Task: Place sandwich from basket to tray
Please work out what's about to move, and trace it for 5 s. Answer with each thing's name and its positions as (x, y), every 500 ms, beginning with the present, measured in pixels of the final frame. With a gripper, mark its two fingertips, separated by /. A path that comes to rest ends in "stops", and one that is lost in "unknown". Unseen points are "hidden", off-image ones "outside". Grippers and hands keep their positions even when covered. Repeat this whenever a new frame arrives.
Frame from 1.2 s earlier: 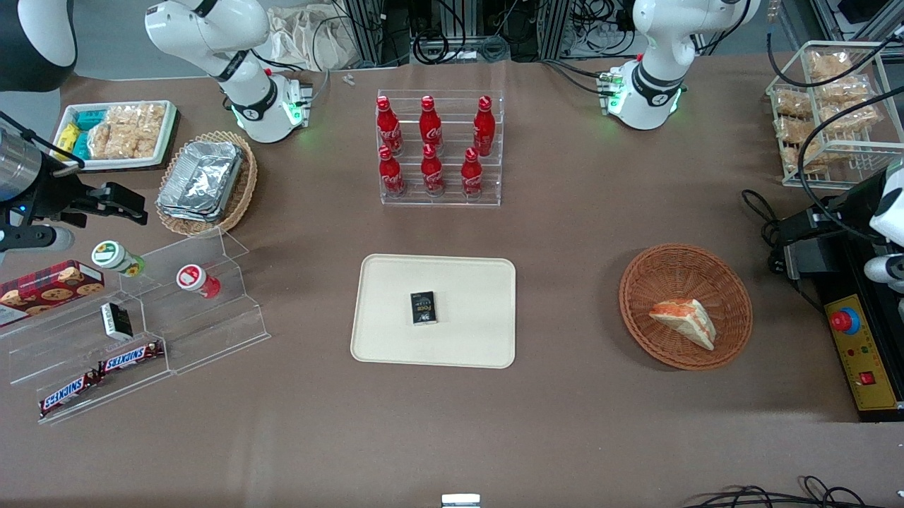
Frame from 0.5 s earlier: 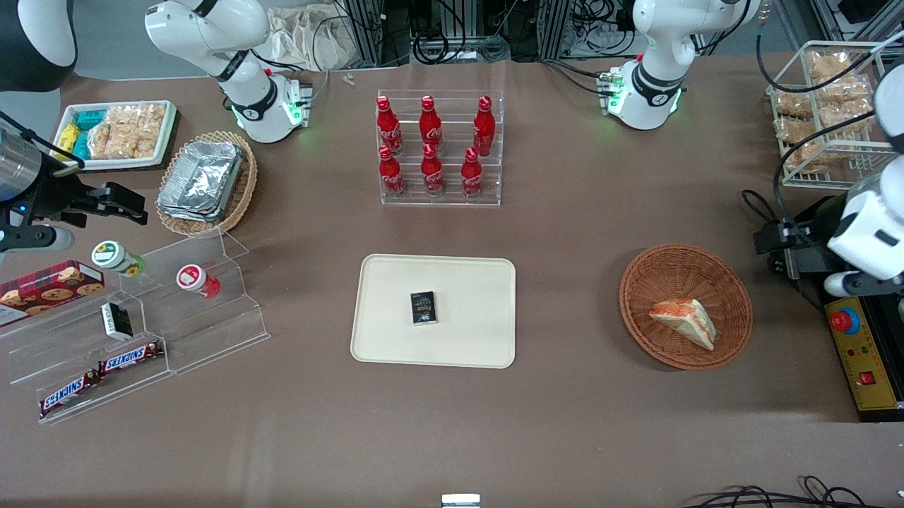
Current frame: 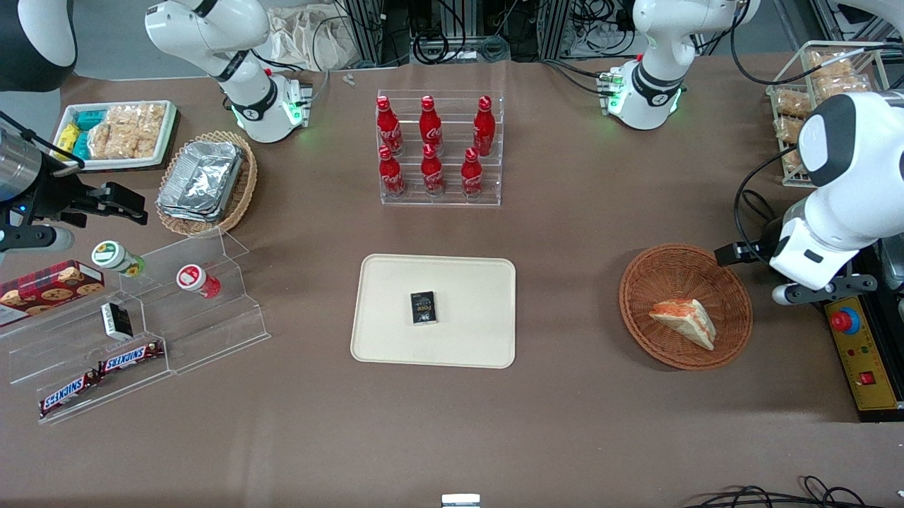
wrapped triangular sandwich: (684, 320) (684, 320) (684, 320) (684, 320) (684, 320) (684, 320) (692, 303) (700, 275) (670, 262) (631, 256) (605, 250)
gripper: (723, 270)/(771, 261) (711, 304)/(742, 276) (705, 331)/(725, 299) (704, 339)/(720, 306) (697, 342)/(712, 309) (692, 340)/(704, 313) (701, 326)/(705, 318) (719, 286)/(724, 279) (677, 267)/(684, 263) (640, 260)/(648, 258) (568, 281)/(575, 280)

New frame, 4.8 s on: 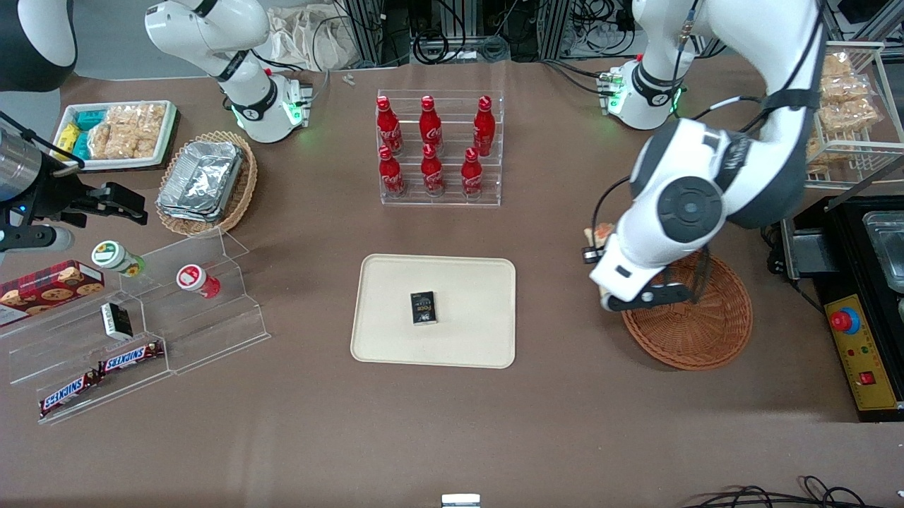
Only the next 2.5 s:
wrapped triangular sandwich: (605, 250) hidden hidden hidden hidden (492, 309)
gripper: (605, 265)/(613, 264) (535, 290)/(543, 289) (492, 303)/(498, 304) (485, 309)/(502, 310) (476, 302)/(515, 302) (536, 280)/(580, 277)

